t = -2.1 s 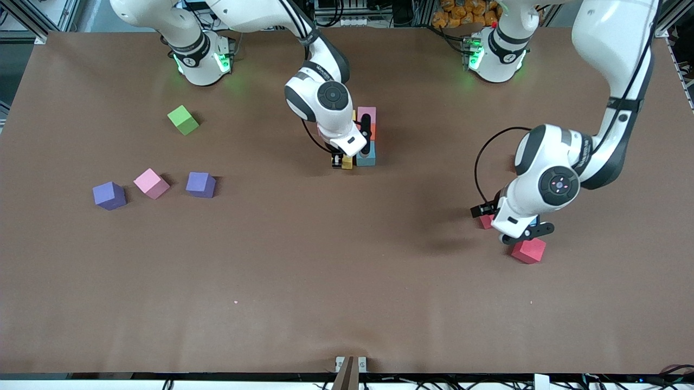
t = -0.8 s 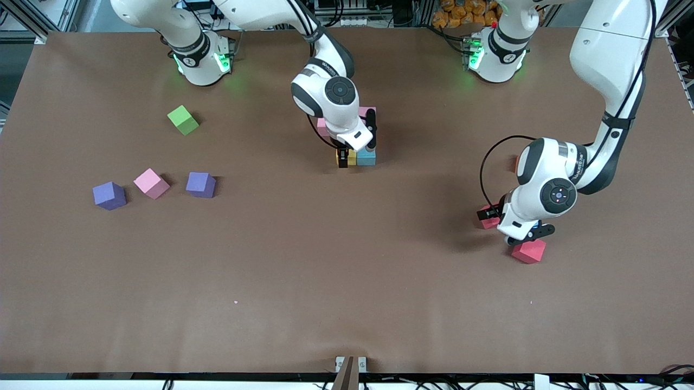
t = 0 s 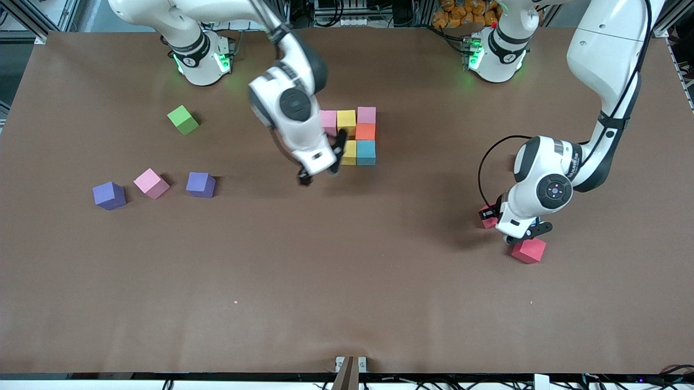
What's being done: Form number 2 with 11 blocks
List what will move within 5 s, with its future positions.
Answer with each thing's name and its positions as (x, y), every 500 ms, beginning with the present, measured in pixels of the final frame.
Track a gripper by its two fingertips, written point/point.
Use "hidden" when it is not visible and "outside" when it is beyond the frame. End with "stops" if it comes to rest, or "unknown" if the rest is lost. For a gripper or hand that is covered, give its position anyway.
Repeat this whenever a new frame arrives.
red block: (490, 217) (448, 211) (398, 191) (363, 165) (346, 156) (333, 154) (326, 156) (325, 155) stops
robot's left gripper: (485, 215)/(502, 208) (444, 210)/(457, 200) (391, 192)/(400, 178) (357, 168)/(360, 153) (344, 163)/(343, 146) (327, 157)/(325, 141) (322, 164)/(320, 149) (319, 161)/(317, 145) (319, 161)/(318, 145) (320, 154)/(319, 139) (324, 153)/(323, 138)
robot's right gripper: (307, 181)/(315, 154) (219, 217)/(239, 192) (149, 213)/(171, 192) (150, 199)/(170, 177) (135, 197)/(155, 175) (136, 194)/(155, 172) stops

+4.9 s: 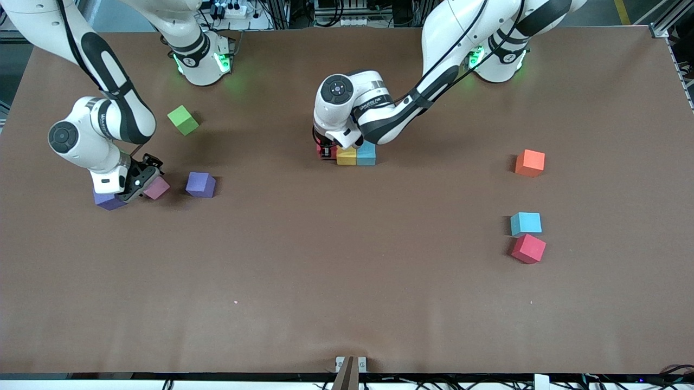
pink block: (153, 184) (153, 184) (154, 184) (155, 184) (162, 189) (182, 192) (230, 190) (273, 184) (306, 183) (321, 181) (325, 176)
robot's left gripper: (323, 153)/(323, 138) (325, 154)/(325, 139) (325, 156)/(325, 141) (324, 159)/(324, 136) (315, 147)/(317, 121) (330, 146)/(339, 119) (363, 170)/(387, 151) (422, 179)/(454, 176) (474, 192)/(505, 201) (496, 211)/(526, 224) (512, 216)/(541, 229)
robot's right gripper: (140, 193)/(160, 174) (141, 193)/(161, 174) (142, 194)/(162, 174) (147, 192)/(160, 178) (151, 193)/(164, 180) (170, 200)/(185, 187) (220, 191)/(237, 183) (264, 186)/(282, 181) (299, 179)/(317, 178) (312, 177)/(330, 177) (317, 174)/(334, 175)

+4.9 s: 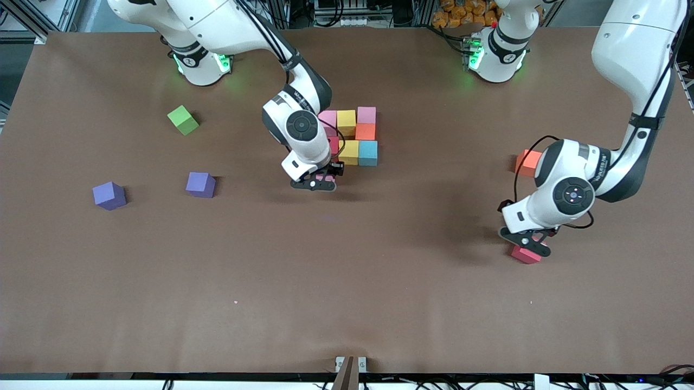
light blue block: hidden (526, 224) (526, 224) (522, 225) (517, 225) (489, 224) (441, 212) (418, 205) (408, 203) hidden (357, 187)
robot's left gripper: (507, 216)/(536, 229) (521, 216)/(552, 226) (519, 215)/(549, 222) (516, 218)/(544, 222) (520, 221)/(541, 224) (480, 221)/(498, 220) (428, 208)/(445, 204) (407, 201)/(423, 196) (393, 197)/(410, 192) (372, 192)/(389, 188) (343, 187)/(361, 185)
robot's right gripper: (315, 175)/(333, 176) (317, 174)/(335, 175) (319, 173)/(336, 174) (319, 172)/(337, 173) (320, 171)/(338, 172) (320, 171)/(337, 172) (320, 171)/(337, 172) (317, 171)/(339, 172) (311, 174)/(339, 176) (274, 181)/(303, 186) (230, 186)/(260, 189)

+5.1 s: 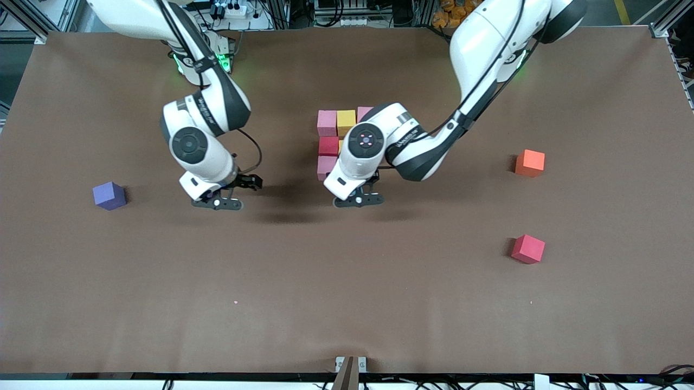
light blue block: (357, 187) (347, 188) (337, 191) (332, 192) (330, 190) stops
purple block: hidden (201, 184) (201, 184) (201, 184) (201, 184) (201, 184) (203, 184) (205, 186) (212, 190) stops
robot's left gripper: (341, 186)/(358, 184) (332, 183)/(350, 184) (321, 190)/(339, 190) (320, 190)/(338, 191) (318, 189)/(335, 190) (318, 186)/(335, 187) (320, 187)/(337, 187) stops
robot's right gripper: (225, 186)/(255, 188) (200, 183)/(230, 181) (179, 184)/(207, 180) (182, 184)/(210, 179) (184, 184)/(212, 180) (188, 185)/(214, 180) (193, 186)/(212, 183) (195, 187)/(212, 184) (203, 189)/(219, 185) stops

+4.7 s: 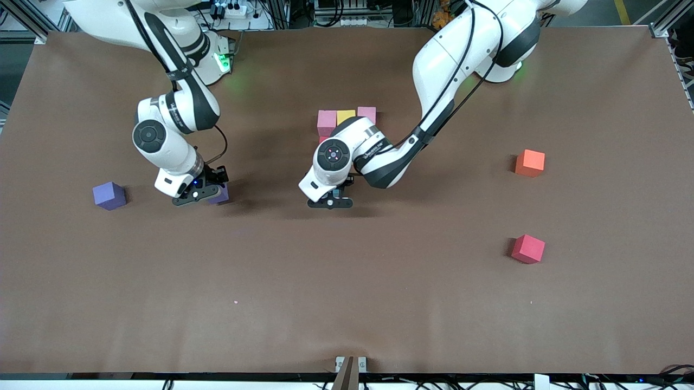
purple block: (216, 192) (216, 192) (226, 192) (245, 193) (288, 189) (320, 186) (337, 188) (346, 188) stops
robot's left gripper: (320, 184)/(336, 184) (315, 184)/(342, 184) (310, 185)/(340, 186) (384, 197)/(418, 201) (476, 204)/(508, 216) (516, 211)/(547, 225) (519, 227)/(549, 240) (518, 236)/(549, 245) (522, 241)/(554, 250) (518, 242)/(549, 250) (518, 245)/(538, 250)
robot's right gripper: (206, 191)/(222, 186) (206, 191)/(222, 186) (209, 194)/(225, 188) (235, 190)/(252, 185) (283, 183)/(300, 183) (317, 175)/(332, 182) (337, 175)/(347, 189) (344, 181)/(345, 198) (353, 174)/(355, 191) (354, 179)/(355, 195) (350, 179)/(351, 195)

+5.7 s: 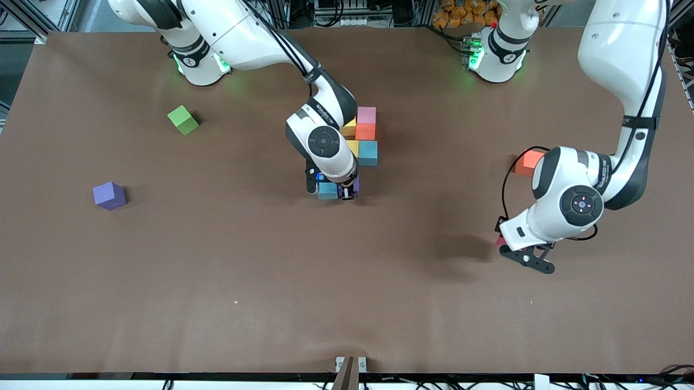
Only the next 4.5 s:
red block: (512, 238) hidden hidden hidden (424, 174) (415, 171) (406, 173) (393, 175) (382, 178) (378, 185)
robot's left gripper: (503, 235)/(523, 243) (489, 219)/(509, 230) (458, 191)/(474, 204) (438, 169)/(450, 184) (426, 163)/(436, 178) (419, 159)/(427, 175) (409, 162)/(416, 178) (396, 163)/(401, 179) (384, 168)/(388, 184) (382, 178)/(384, 194)
robot's right gripper: (350, 177)/(351, 193) (350, 176)/(351, 192) (349, 177)/(351, 193) (348, 178)/(350, 194) (348, 173)/(351, 199) (348, 170)/(351, 197) (336, 167)/(342, 195) (282, 183)/(292, 212) (200, 206)/(220, 231) (124, 203)/(154, 212)

